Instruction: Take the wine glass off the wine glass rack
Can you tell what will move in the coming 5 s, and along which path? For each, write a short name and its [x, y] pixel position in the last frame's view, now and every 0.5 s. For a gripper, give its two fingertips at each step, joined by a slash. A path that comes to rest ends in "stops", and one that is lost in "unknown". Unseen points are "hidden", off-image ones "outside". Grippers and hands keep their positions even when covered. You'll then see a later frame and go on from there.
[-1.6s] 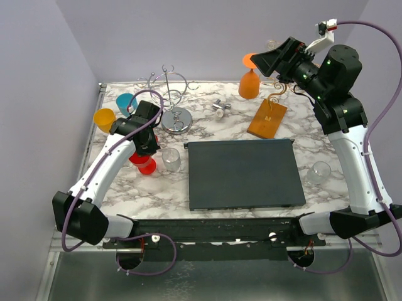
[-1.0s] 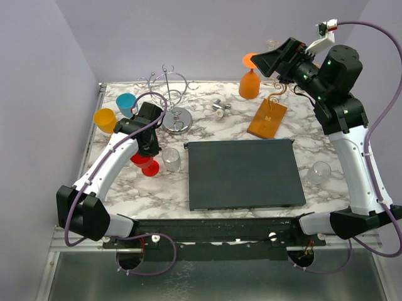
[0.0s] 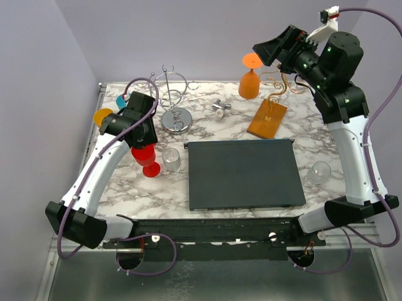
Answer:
orange wine glass: [250, 78] [250, 78] [250, 78] [250, 78] [250, 78] [249, 75] [248, 73] [249, 73] [251, 73] [254, 72] [256, 71]
robot's left gripper: [145, 143]/[153, 141] [141, 129]/[154, 126] [152, 117]/[165, 114] [155, 114]/[168, 110] stops
robot's right gripper: [256, 46]/[275, 51] [259, 37]/[278, 44] [261, 45]/[277, 54] [257, 55]/[268, 63] [259, 58]/[265, 63] [260, 60]/[261, 62] [261, 61]/[261, 61] [262, 60]/[262, 60] [263, 59]/[263, 59] [263, 56]/[263, 56] [263, 53]/[263, 53]

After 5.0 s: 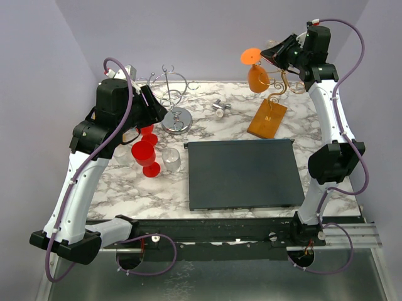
orange wine glass: [256, 71] [256, 73] [256, 74] [257, 73] [259, 73] [261, 72] [263, 73] [265, 81] [267, 88] stops
robot's left gripper: [154, 114]/[167, 110] [154, 114]/[167, 110] [154, 113]/[167, 110] [154, 113]/[167, 110] [154, 113]/[166, 109] [154, 112]/[166, 108] [155, 111]/[167, 107] [159, 108]/[171, 104] [160, 108]/[172, 104] [163, 108]/[174, 104] [165, 107]/[176, 103]
robot's right gripper: [263, 53]/[263, 53] [265, 56]/[265, 56] [266, 54]/[266, 54] [266, 53]/[266, 53] [266, 52]/[266, 52] [271, 51]/[271, 51] [277, 52]/[277, 52] [279, 52]/[279, 52] [277, 54]/[277, 54] [278, 53]/[280, 56] [280, 66]/[286, 75]

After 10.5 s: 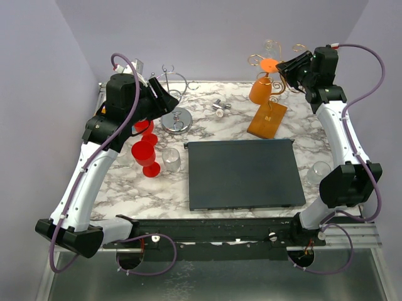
robot's left gripper: [168, 106]/[178, 101] [168, 105]/[179, 101] [169, 104]/[179, 99] [170, 103]/[180, 98] [171, 102]/[181, 98] [171, 102]/[182, 98] [172, 102]/[182, 98] [188, 96]/[198, 91] [228, 91]/[240, 86] [239, 102]/[249, 92] [245, 102]/[251, 88]
robot's right gripper: [277, 66]/[280, 71] [277, 67]/[279, 71] [278, 64]/[283, 73] [275, 66]/[279, 75] [274, 71]/[277, 78] [278, 70]/[279, 73] [279, 69]/[279, 69] [278, 63]/[282, 70] [281, 52]/[289, 62] [288, 44]/[301, 54] [269, 49]/[283, 56]

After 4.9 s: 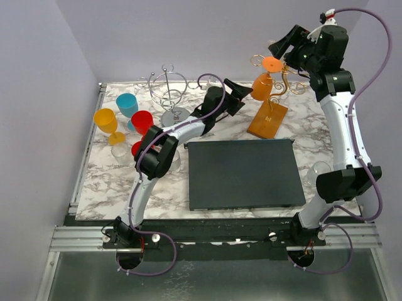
robot's left gripper: [243, 103]/[251, 90] [249, 97]/[254, 83] [250, 95]/[253, 81] [252, 93]/[254, 79] [252, 90]/[253, 78] stops
robot's right gripper: [271, 47]/[286, 54] [267, 45]/[281, 51] [262, 47]/[277, 53] [258, 49]/[274, 56] [257, 50]/[272, 57] [270, 52]/[283, 60] [278, 65]/[287, 74] [281, 60]/[286, 68] [278, 61]/[282, 68] stops

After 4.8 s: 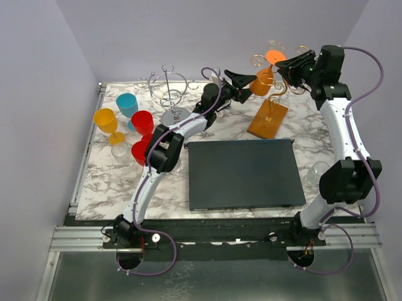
orange wine glass: [266, 75] [267, 76] [267, 76] [267, 76] [267, 75] [266, 74] [265, 74] [264, 74] [260, 75] [257, 77] [256, 77]
robot's left gripper: [254, 88]/[254, 76] [254, 88]/[255, 76] [255, 88]/[255, 76] [255, 88]/[255, 76] [254, 90]/[254, 79] [251, 93]/[252, 81] [249, 94]/[250, 80] [245, 91]/[248, 77] [241, 93]/[245, 80] [238, 94]/[242, 81] [236, 96]/[243, 83]
robot's right gripper: [278, 64]/[279, 70] [279, 61]/[280, 68] [279, 62]/[279, 66] [280, 62]/[280, 63] [277, 62]/[277, 62] [275, 63]/[275, 63] [274, 63]/[274, 63] [272, 64]/[272, 64] [268, 65]/[268, 65] [266, 67]/[266, 67] [265, 67]/[265, 67]

